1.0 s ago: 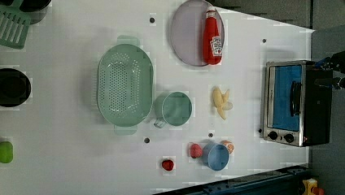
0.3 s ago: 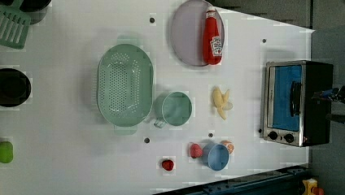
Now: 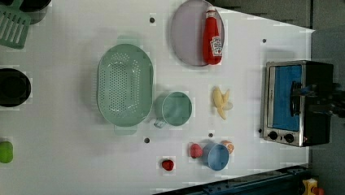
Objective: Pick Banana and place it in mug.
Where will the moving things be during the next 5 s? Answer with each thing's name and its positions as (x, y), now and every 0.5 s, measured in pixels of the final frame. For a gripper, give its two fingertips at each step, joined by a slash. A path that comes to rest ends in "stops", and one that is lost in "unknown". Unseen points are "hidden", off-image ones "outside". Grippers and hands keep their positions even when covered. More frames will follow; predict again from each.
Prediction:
peeled toy banana: (221, 102) (221, 102) (221, 102) (227, 102) (233, 101) (242, 101) (296, 97) (275, 101) (221, 117) (192, 113) (176, 110)
black robot gripper: (293, 92)/(310, 109) (243, 98)/(253, 98) (220, 102)/(227, 102) (224, 103)/(230, 103) (230, 103)/(236, 103) (238, 102)/(243, 103) (292, 98)/(297, 100) (271, 103)/(277, 105) (215, 118)/(221, 119) (189, 113)/(195, 114) (180, 110)/(187, 111)

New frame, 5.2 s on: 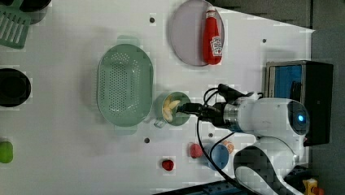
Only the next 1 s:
black robot gripper: (177, 109)/(184, 110) (197, 101)/(204, 103) (281, 77)/(295, 100)

